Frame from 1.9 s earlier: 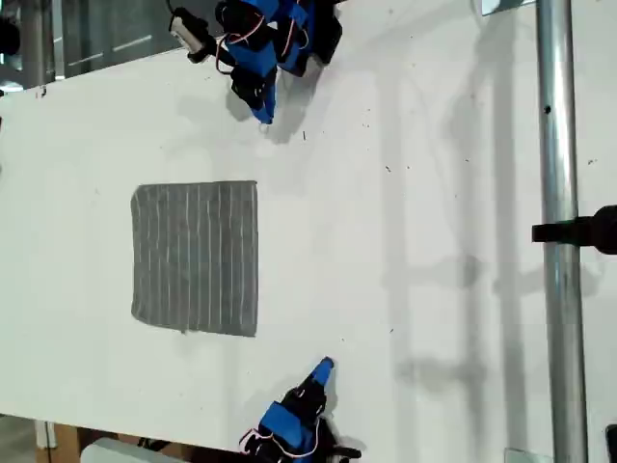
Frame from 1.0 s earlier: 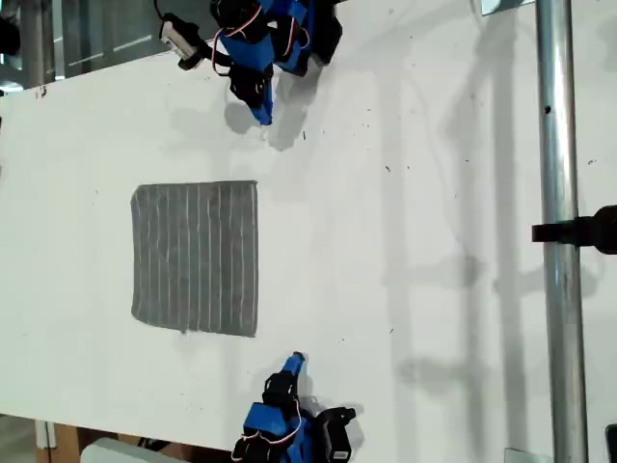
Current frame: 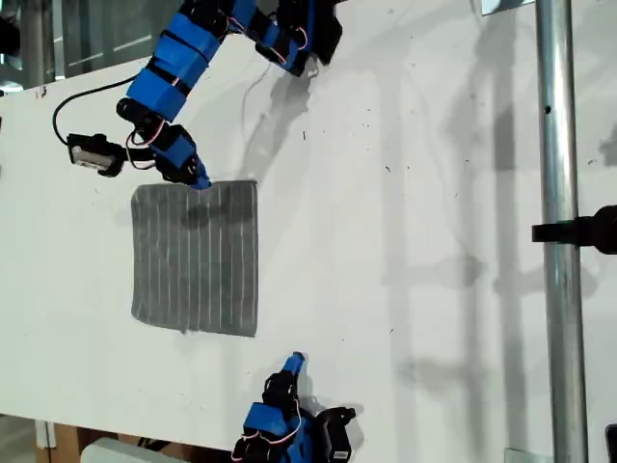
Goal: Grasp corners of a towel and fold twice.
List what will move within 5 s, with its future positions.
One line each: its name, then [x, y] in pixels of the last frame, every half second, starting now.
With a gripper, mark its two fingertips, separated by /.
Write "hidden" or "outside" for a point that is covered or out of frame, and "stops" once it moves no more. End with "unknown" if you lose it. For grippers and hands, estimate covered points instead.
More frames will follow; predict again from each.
gray striped towel: [196, 258] [196, 258] [196, 258] [196, 257] [195, 256] [195, 256] [195, 256] [195, 256] [199, 256] [203, 256] [232, 256]
robot's left gripper: [299, 352]/[299, 352] [299, 352]/[299, 352] [299, 352]/[299, 352] [299, 352]/[299, 352] [280, 355]/[280, 355] [240, 338]/[237, 347] [223, 320]/[212, 340] [243, 315]/[234, 334] [243, 308]/[242, 310] [247, 312]/[247, 312] [281, 320]/[280, 320]
robot's right gripper: [202, 184]/[202, 183] [202, 188]/[196, 162] [229, 188]/[218, 165] [241, 187]/[237, 180] [240, 190]/[240, 190] [240, 191]/[240, 191] [240, 192]/[240, 191] [240, 192]/[240, 191] [241, 192]/[240, 191] [250, 190]/[249, 190] [288, 184]/[288, 183]

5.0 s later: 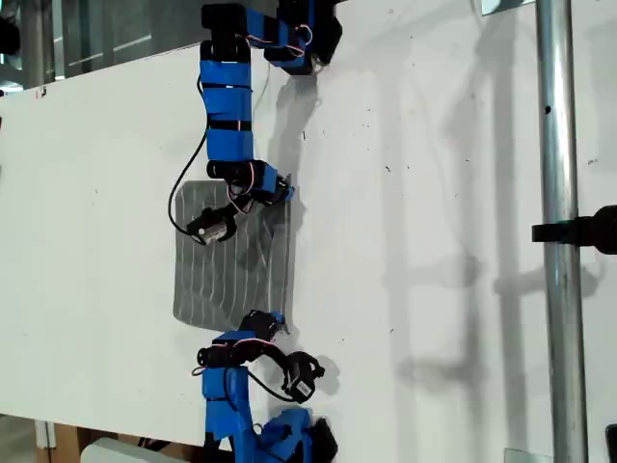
gray striped towel: [232, 256] [274, 260] [255, 260] [252, 260] [249, 259] [246, 259] [248, 259] [250, 259] [251, 259] [252, 252] [262, 215]
robot's left gripper: [281, 320]/[280, 320] [323, 336]/[323, 336] [256, 325]/[256, 326] [210, 316]/[210, 317] [246, 321]/[246, 321] [264, 336]/[259, 353] [254, 353]/[253, 374] [281, 349]/[281, 351] [297, 346]/[297, 346] stops
robot's right gripper: [288, 184]/[288, 183] [331, 174]/[331, 173] [258, 179]/[257, 178] [206, 179]/[206, 179] [249, 182]/[249, 181] [264, 176]/[257, 164] [236, 148]/[228, 117] [256, 129]/[260, 101] [261, 164]/[268, 136] [253, 207]/[258, 194] [255, 135]/[255, 135]

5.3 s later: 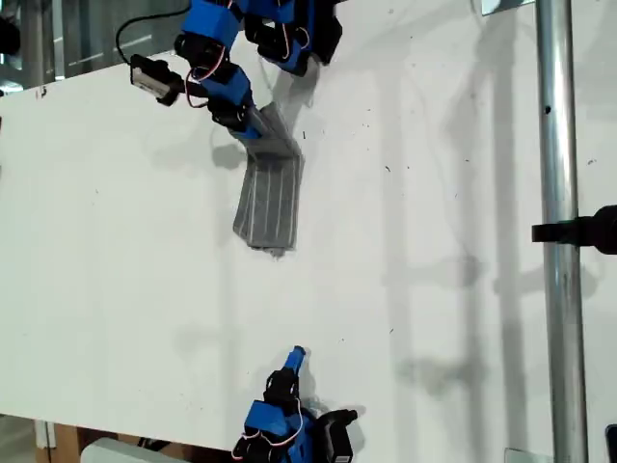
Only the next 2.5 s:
gray striped towel: [270, 184] [266, 208] [263, 216] stops
robot's right gripper: [252, 135]/[252, 135] [245, 206]/[245, 205] [220, 234]/[225, 223] [228, 166]/[228, 166] [278, 124]/[279, 123] [280, 121]/[282, 117]

